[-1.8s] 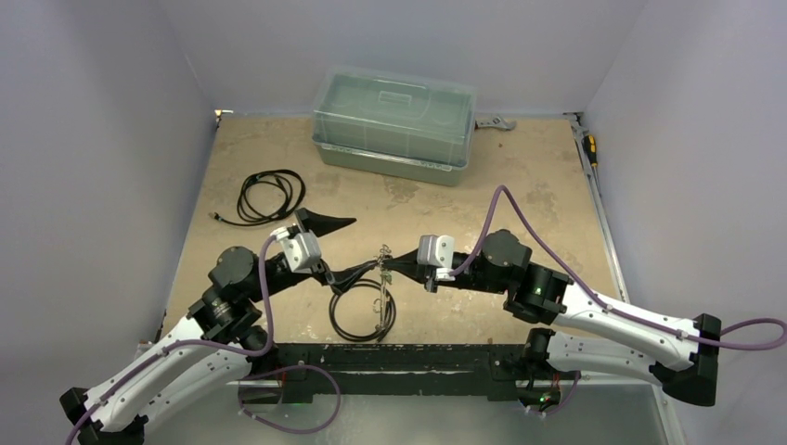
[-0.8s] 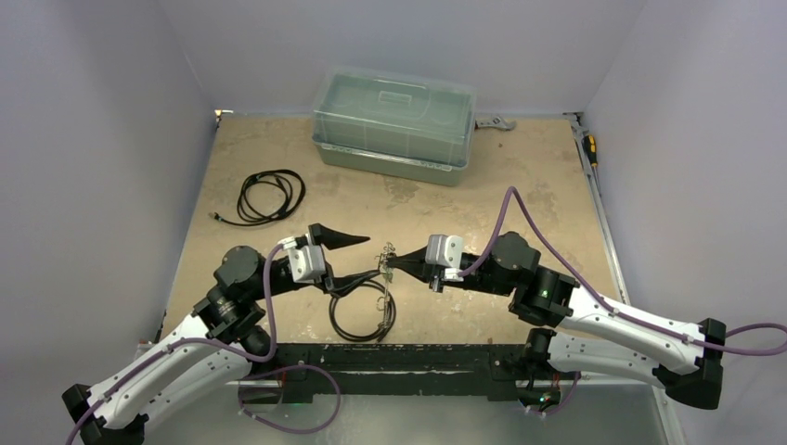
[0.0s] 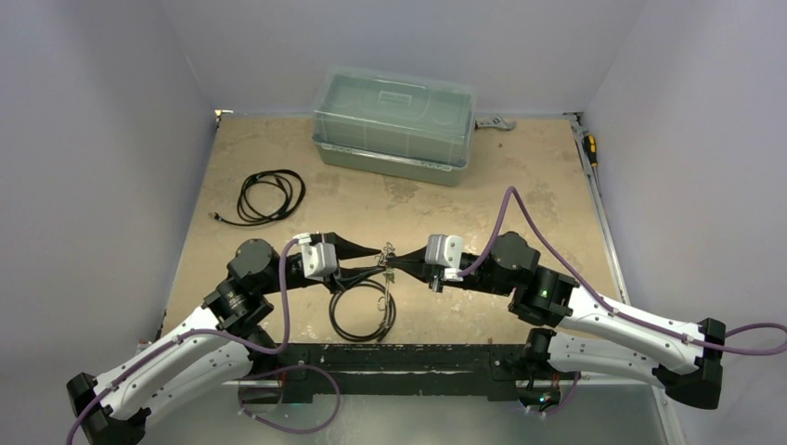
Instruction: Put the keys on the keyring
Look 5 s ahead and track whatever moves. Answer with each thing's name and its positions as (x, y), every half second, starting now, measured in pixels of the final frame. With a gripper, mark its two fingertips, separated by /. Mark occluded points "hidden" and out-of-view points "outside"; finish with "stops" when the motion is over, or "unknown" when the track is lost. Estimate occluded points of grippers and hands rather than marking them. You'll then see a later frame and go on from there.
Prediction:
large metal keyring with keys: (387, 284) (382, 282) (387, 286) (389, 286) (383, 288) (377, 289) (372, 290) (370, 293) stops
robot's left gripper: (382, 252)/(385, 266) (385, 259)/(386, 262) (385, 257)/(387, 266) (385, 259)/(386, 266) (385, 262)/(385, 264) (376, 260)/(377, 262) (366, 265)/(366, 267) (364, 270)/(365, 272) (369, 273)/(369, 275) stops
robot's right gripper: (386, 259)/(386, 259) (386, 259)/(386, 259) (386, 259)/(386, 259) (384, 260)/(384, 260) (384, 260)/(384, 260) (383, 266)/(386, 250) (380, 279)/(387, 238) (377, 277)/(379, 254) (372, 279)/(373, 263) (369, 277)/(369, 267) (369, 271)/(369, 271)

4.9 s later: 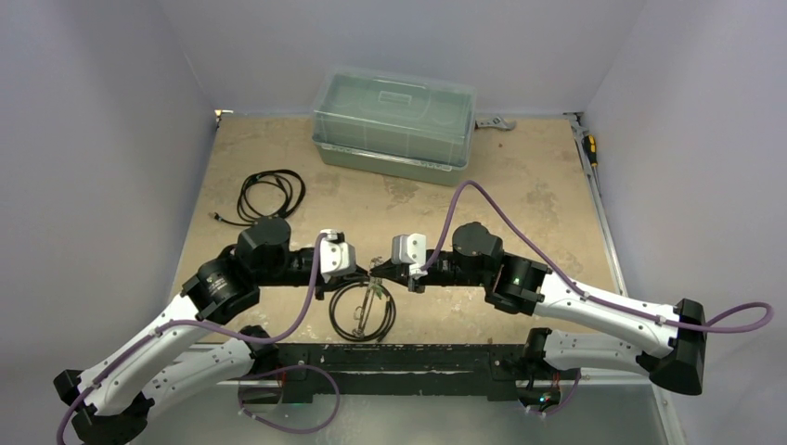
large metal keyring with keys: (369, 297) (374, 293) (374, 293) (374, 294) (375, 295) (375, 296) (374, 295) (376, 293) (378, 289) (378, 286) (380, 283)
robot's left gripper: (369, 274)/(369, 277) (360, 260)/(362, 281) (360, 259)/(362, 279) (362, 260)/(361, 284) (368, 266)/(365, 284) (369, 270)/(368, 281) (367, 274)/(366, 276) (368, 273)/(368, 275) (372, 273)/(372, 275) (370, 273)/(370, 279) (370, 253)/(373, 262)
robot's right gripper: (369, 272)/(369, 272) (372, 269)/(372, 269) (373, 269)/(373, 269) (372, 271)/(372, 271) (371, 273)/(371, 273) (371, 273)/(371, 273) (371, 273)/(371, 273) (373, 266)/(373, 266) (376, 262)/(376, 262) (378, 256)/(378, 256) (382, 257)/(382, 257)

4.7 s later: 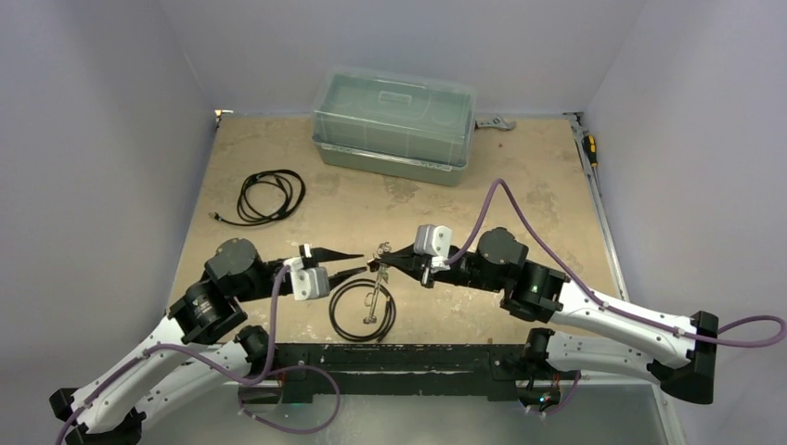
large metal keyring with keys: (378, 284) (382, 283) (387, 282) (389, 282) (388, 283) (382, 287) (377, 289) (371, 293) stops
robot's left gripper: (366, 257)/(367, 267) (376, 252)/(378, 261) (384, 255)/(385, 260) (383, 255)/(385, 262) (385, 257)/(386, 264) (385, 260)/(386, 262) (374, 267)/(374, 269) (366, 273)/(367, 275) stops
robot's right gripper: (380, 256)/(380, 256) (384, 257)/(384, 257) (384, 257)/(384, 257) (385, 256)/(385, 256) (385, 258)/(385, 258) (385, 258)/(385, 258) (381, 267)/(385, 247) (370, 273)/(372, 258) (366, 274)/(367, 262) (363, 275)/(364, 267) (364, 275)/(364, 270)

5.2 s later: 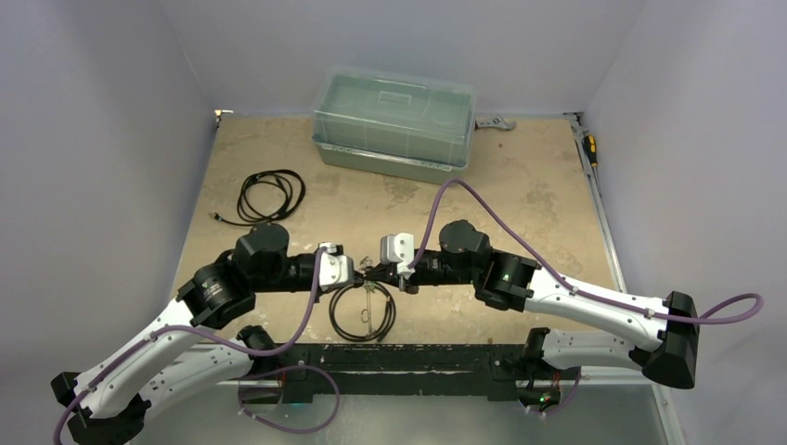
large metal keyring with keys: (368, 297) (369, 295) (375, 287) (377, 283) (378, 282) (379, 285) stops
robot's left gripper: (364, 276)/(364, 279) (358, 253)/(362, 283) (352, 245)/(361, 275) (353, 249)/(362, 278) (371, 256)/(375, 276) (373, 255)/(377, 272) (376, 263)/(376, 266) (379, 271)/(379, 274) (373, 274)/(374, 276) (366, 273)/(367, 275) (375, 274)/(375, 276)
robot's right gripper: (364, 274)/(364, 274) (367, 272)/(367, 272) (374, 262)/(374, 262) stops

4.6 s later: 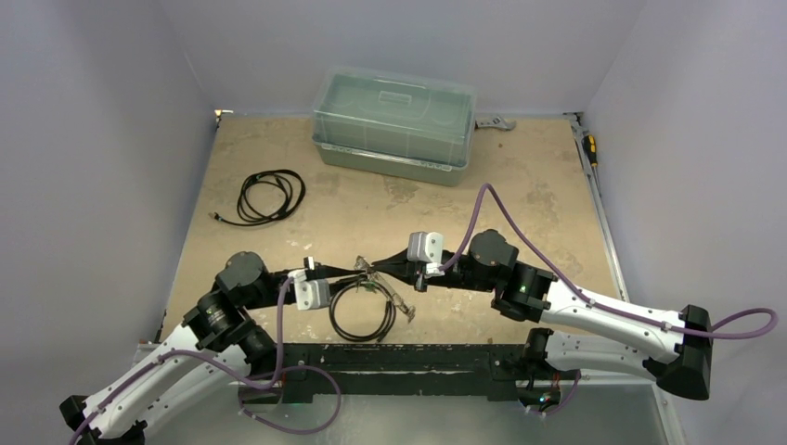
large metal keyring with keys: (384, 286) (382, 287) (378, 289) (376, 290) (380, 289) (385, 288) (383, 287) (379, 287) (371, 288) (365, 290) (361, 291)
robot's left gripper: (367, 273)/(368, 275) (376, 274)/(376, 276) (361, 263)/(364, 284) (368, 259)/(370, 274) (375, 258)/(376, 267) (380, 261)/(380, 267) (379, 266)/(379, 268) (373, 266)/(373, 268) (367, 267)/(367, 269) stops

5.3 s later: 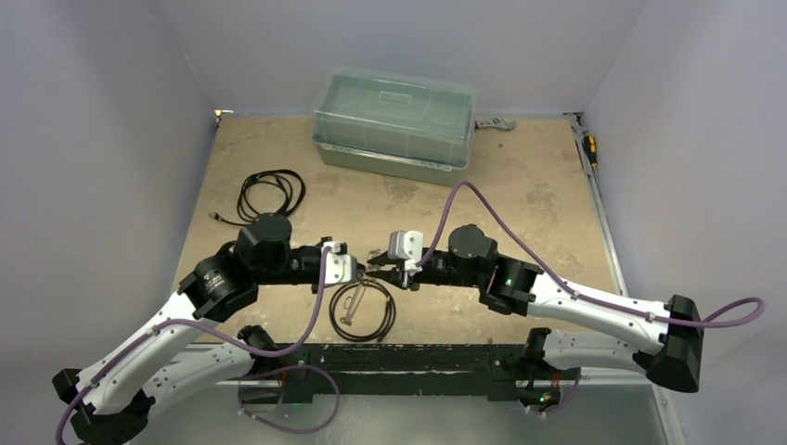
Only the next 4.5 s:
robot's left gripper: (365, 267)/(365, 269) (363, 268)/(363, 271) (347, 242)/(353, 275) (338, 250)/(345, 279) (359, 256)/(362, 273) (365, 261)/(367, 270) (369, 263)/(369, 266) (369, 264)/(369, 267) (368, 264)/(368, 266) (366, 258)/(367, 260)
robot's right gripper: (366, 271)/(367, 262) (364, 268)/(364, 268) (369, 264)/(369, 264) (373, 263)/(373, 263) stops

